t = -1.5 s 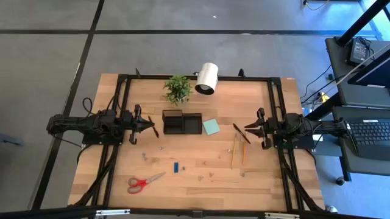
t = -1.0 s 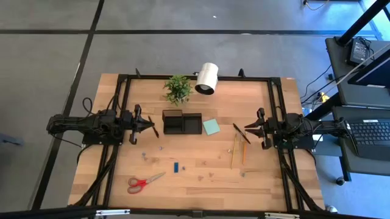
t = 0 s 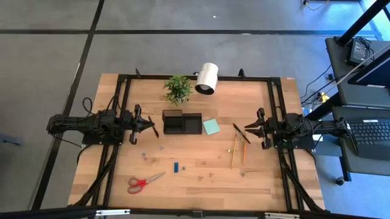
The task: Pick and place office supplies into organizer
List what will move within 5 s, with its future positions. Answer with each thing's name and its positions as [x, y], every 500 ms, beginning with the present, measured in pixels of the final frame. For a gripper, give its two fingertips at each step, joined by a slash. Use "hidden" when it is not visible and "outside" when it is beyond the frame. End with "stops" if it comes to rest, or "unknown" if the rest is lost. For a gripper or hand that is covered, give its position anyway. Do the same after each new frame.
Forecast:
robot's right gripper: [245, 130]/[244, 128] [245, 130]/[244, 128] [245, 130]/[244, 128] [246, 129]/[245, 127] [245, 126]/[245, 124] [246, 123]/[245, 117] [254, 115]/[252, 108] [230, 116]/[231, 109] [208, 125]/[211, 119] [207, 137]/[210, 130] [208, 139]/[209, 132]

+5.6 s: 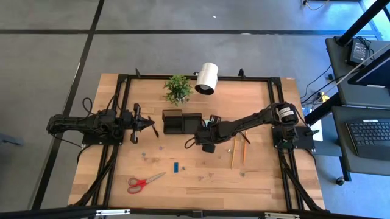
light teal sticky note pad: [211, 127] [211, 127] [211, 127] [211, 127] [212, 128] [212, 129] [213, 139] [213, 152] [212, 155] stops
robot's left gripper: [155, 123]/[155, 123] [155, 123]/[155, 123] [155, 123]/[155, 123] [155, 123]/[155, 123] [155, 123]/[155, 123] [155, 123]/[155, 123] [155, 123]/[155, 123] [155, 124]/[155, 124] [154, 133]/[154, 134] [169, 141]/[168, 145] [186, 152]/[185, 156]
robot's right gripper: [207, 136]/[208, 129] [206, 136]/[208, 129] [207, 135]/[209, 130] [207, 135]/[208, 131] [208, 133]/[208, 133] [209, 136]/[209, 135] [211, 149]/[211, 149] [211, 164]/[211, 164] stops

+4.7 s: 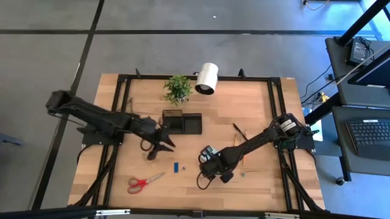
robot's left gripper: [177, 149]/[175, 152] [190, 151]/[189, 155] [199, 153]/[198, 156] stops
robot's right gripper: [213, 166]/[213, 166] [213, 166]/[213, 166] [211, 166]/[211, 165] [211, 166]/[211, 165] [211, 165]/[211, 165] [212, 168]/[208, 162] [212, 169]/[209, 162] [215, 165]/[213, 157] [218, 166]/[217, 158] [211, 156]/[213, 150] [213, 152]/[216, 148]

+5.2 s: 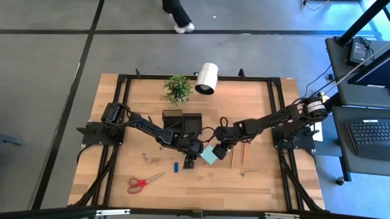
light teal sticky note pad: [210, 155] [210, 155] [210, 155] [210, 155] [209, 156] [209, 157] [211, 162] [212, 166] stops
robot's left gripper: [200, 154]/[200, 157] [200, 154]/[200, 157] [202, 153]/[202, 156] [203, 152]/[202, 156] [203, 151]/[203, 155] [203, 151]/[203, 155] [204, 151]/[203, 155] [204, 151]/[203, 155] [200, 153]/[199, 157] [206, 162]/[205, 166] [206, 170]/[206, 174]
robot's right gripper: [215, 152]/[218, 148] [215, 154]/[218, 150] [213, 154]/[216, 150] [210, 154]/[213, 151] [210, 156]/[212, 153] [209, 157]/[212, 153] [208, 158]/[210, 155] [207, 160]/[209, 157] [210, 159]/[213, 155] stops

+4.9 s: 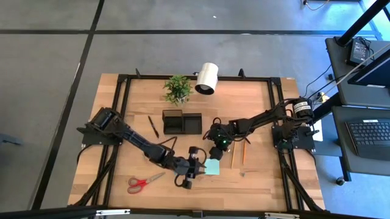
light teal sticky note pad: [212, 167] [212, 167] [212, 165] [212, 162] [213, 162] [213, 163] [213, 163] [213, 164] [207, 157] [200, 131] [196, 117]
robot's left gripper: [206, 169]/[205, 173] [211, 174]/[210, 178] [207, 169]/[206, 173] [209, 164]/[208, 167] [208, 164]/[208, 168] [209, 164]/[208, 168] [208, 164]/[208, 168] [205, 168]/[204, 172] [199, 160]/[198, 164] [187, 149]/[186, 153] [177, 136]/[177, 140]
robot's right gripper: [210, 158]/[213, 155] [210, 159]/[213, 156] [211, 160]/[213, 157] [212, 162]/[214, 159] [211, 162]/[214, 159] [212, 163]/[215, 161] [213, 163]/[214, 162] [214, 164]/[214, 164] [205, 160]/[205, 160] [202, 132]/[202, 131] [195, 113]/[196, 113]

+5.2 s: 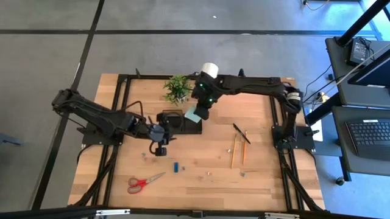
light teal sticky note pad: [194, 114] [194, 118] [197, 112] [196, 114] [195, 117] [193, 121] [193, 122] stops
robot's right gripper: [194, 115]/[194, 114] [194, 119]/[194, 118] [198, 112]/[198, 111] [196, 116]/[196, 116] [194, 120]/[194, 120] [193, 123]/[192, 122] [192, 124]/[192, 122] [193, 123]/[192, 120] [194, 124]/[193, 119] [197, 125]/[197, 119] [198, 123]/[197, 117]

